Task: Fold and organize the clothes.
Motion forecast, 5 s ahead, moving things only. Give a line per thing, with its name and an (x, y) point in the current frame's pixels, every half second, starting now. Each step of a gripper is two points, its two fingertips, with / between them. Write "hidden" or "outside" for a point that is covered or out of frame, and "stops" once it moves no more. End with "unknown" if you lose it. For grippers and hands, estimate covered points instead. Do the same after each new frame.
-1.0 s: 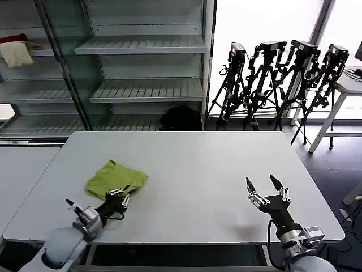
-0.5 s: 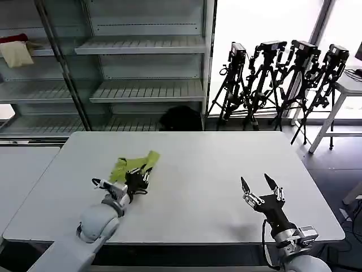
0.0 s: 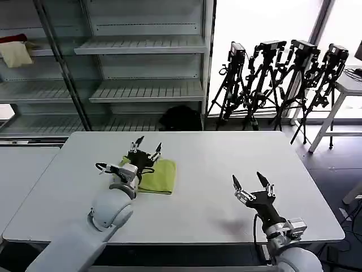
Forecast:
green folded garment: (147, 175) (146, 175) (146, 175) (146, 175) (146, 175) (145, 175) (145, 175) (152, 175) (170, 175) (184, 175) (185, 175)
robot's left gripper: (144, 140)/(163, 148) (126, 138)/(148, 146) (114, 159)/(138, 165) (110, 167)/(134, 172) (108, 169)/(132, 174) (111, 171)/(134, 176) (112, 172)/(135, 177) (113, 172)/(136, 177) (111, 173)/(134, 178) (115, 174)/(138, 179) (118, 176)/(141, 182)
robot's right gripper: (234, 175)/(255, 171) (202, 161)/(220, 159) (171, 170)/(189, 168) (162, 175)/(177, 173) (164, 175)/(178, 174) (167, 172)/(179, 172) (169, 173)/(172, 173) (170, 172)/(170, 172) (185, 167)/(185, 167) (204, 166)/(221, 165) (228, 161)/(247, 158)

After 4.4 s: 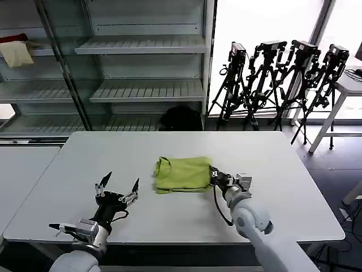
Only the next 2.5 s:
robot's left gripper: (114, 173)/(137, 179) (117, 175)/(140, 180) (114, 182)/(138, 186) (104, 191)/(130, 194) (95, 194)/(121, 196) (92, 196)/(118, 198)
robot's right gripper: (199, 166)/(216, 165) (222, 163)/(240, 160) (261, 164)/(284, 163) (280, 195)/(307, 195) (284, 205)/(312, 205) (285, 207)/(314, 207)

